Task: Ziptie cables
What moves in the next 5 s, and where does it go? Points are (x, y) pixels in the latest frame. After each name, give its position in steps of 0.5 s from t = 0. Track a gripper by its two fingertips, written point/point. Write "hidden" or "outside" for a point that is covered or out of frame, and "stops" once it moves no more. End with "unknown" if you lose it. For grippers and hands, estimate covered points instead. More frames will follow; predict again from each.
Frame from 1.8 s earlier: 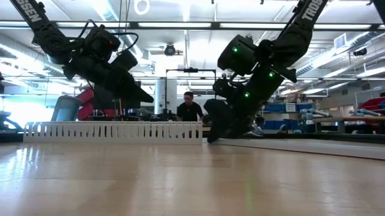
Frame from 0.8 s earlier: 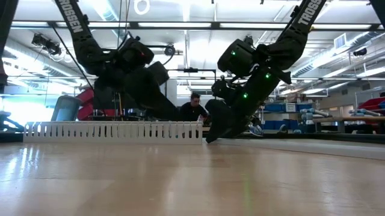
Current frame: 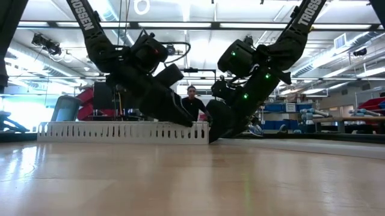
robot's left gripper: (195, 124)/(192, 126) (197, 131)/(193, 134) (195, 132)/(193, 135) (192, 133)/(190, 136) (188, 137)/(183, 139) (185, 140)/(179, 141) stops
robot's right gripper: (216, 151)/(228, 148) (215, 150)/(226, 147) (216, 150)/(225, 146) (222, 129)/(228, 127) (213, 117)/(216, 120) (214, 119)/(220, 123) (224, 130)/(234, 132) (226, 139)/(238, 138) (228, 151)/(238, 148) (223, 148)/(229, 147) (223, 148)/(228, 147)

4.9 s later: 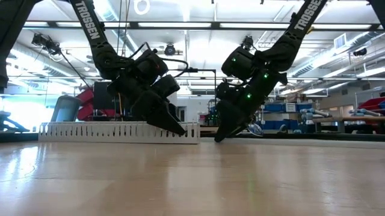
long white duct cover: (292, 143) (292, 143) (292, 142) (292, 142) (292, 142) (292, 142) (292, 142) (292, 141) (291, 136) (289, 129) (291, 132)
robot's right gripper: (223, 148)/(229, 147) (222, 148)/(227, 146) (219, 145)/(224, 144) (219, 123)/(222, 124) (221, 126)/(224, 127) (214, 135)/(220, 133) (211, 150)/(216, 148) (211, 150)/(215, 148) (212, 129)/(215, 128) (206, 114)/(208, 116) (209, 118)/(210, 120)

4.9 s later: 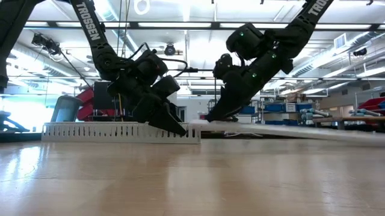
robot's right gripper: (208, 118)/(210, 120) (209, 118)/(209, 119) (206, 103)/(206, 106) (209, 113)/(209, 117) (210, 130)/(212, 129) (212, 131)/(212, 130) (211, 128)/(212, 128) (213, 123)/(214, 123) (214, 124)/(214, 124) (209, 120)/(211, 121) (207, 118)/(208, 118)

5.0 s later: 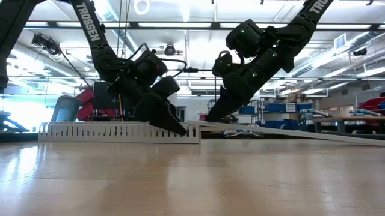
long white duct cover: (289, 133) (289, 133) (289, 133) (289, 133) (290, 133) (290, 133) (290, 133) (285, 131) (275, 126) (269, 124) (270, 124)
robot's left gripper: (187, 137)/(184, 137) (187, 137)/(184, 137) (188, 137)/(184, 137) (189, 136)/(186, 136) (186, 139)/(183, 140) (186, 135)/(182, 135) (183, 135)/(179, 135) (183, 136)/(179, 136) (182, 137)/(178, 138) (174, 140)/(169, 141) (170, 140)/(164, 140)
robot's right gripper: (207, 118)/(208, 118) (201, 111)/(203, 113) (195, 101)/(197, 103) (194, 100)/(194, 100) (196, 103)/(196, 103) (198, 106)/(198, 106) (198, 106)/(198, 106) (196, 123)/(196, 123) (180, 129)/(180, 129) stops

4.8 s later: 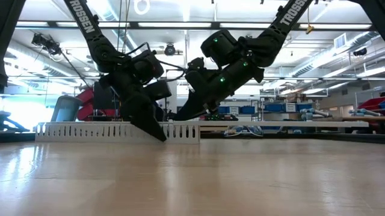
long white duct cover: (269, 124) (272, 124) (272, 123) (272, 121) (260, 124) (256, 124) (256, 124) (257, 124) (258, 124) (256, 124) (254, 124)
robot's left gripper: (170, 141)/(164, 140) (170, 140)/(165, 139) (172, 139)/(166, 138) (173, 138)/(167, 137) (171, 139)/(166, 139) (171, 139)/(166, 139) (173, 132)/(167, 131) (158, 132)/(150, 130) (153, 137)/(145, 137) (154, 135)/(149, 135) (155, 135)/(149, 136)
robot's right gripper: (181, 131)/(181, 131) (182, 131)/(182, 131) (179, 128)/(179, 128) (161, 109)/(161, 109) (186, 121)/(186, 121) (167, 123)/(167, 123) (169, 124)/(169, 124) (169, 124)/(169, 124) (169, 124)/(169, 124) (161, 122)/(161, 122) (174, 109)/(174, 109)

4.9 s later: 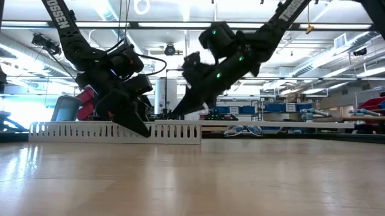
white slotted cable duct: (115, 133) (116, 133) (117, 133) (117, 133) (117, 133) (118, 133) (120, 133) stops
long white duct cover: (254, 124) (254, 124) (241, 124) (241, 124) (241, 124) (241, 124) (243, 124) (246, 124) (247, 124) (242, 124) (236, 124)
robot's left gripper: (155, 136)/(149, 136) (155, 135)/(150, 135) (157, 135)/(152, 135) (161, 132)/(155, 133) (152, 111)/(145, 110) (141, 123)/(134, 124) (139, 125)/(134, 128) (146, 128)/(140, 131) (146, 127)/(142, 129) stops
robot's right gripper: (172, 112)/(172, 112) (188, 113)/(188, 113) (171, 129)/(171, 129) (168, 123)/(168, 123) (169, 122)/(169, 122) (168, 122)/(168, 122) (168, 121)/(168, 121) (168, 120)/(168, 120) (168, 124)/(168, 124) (156, 91)/(156, 91) (188, 119)/(188, 119)

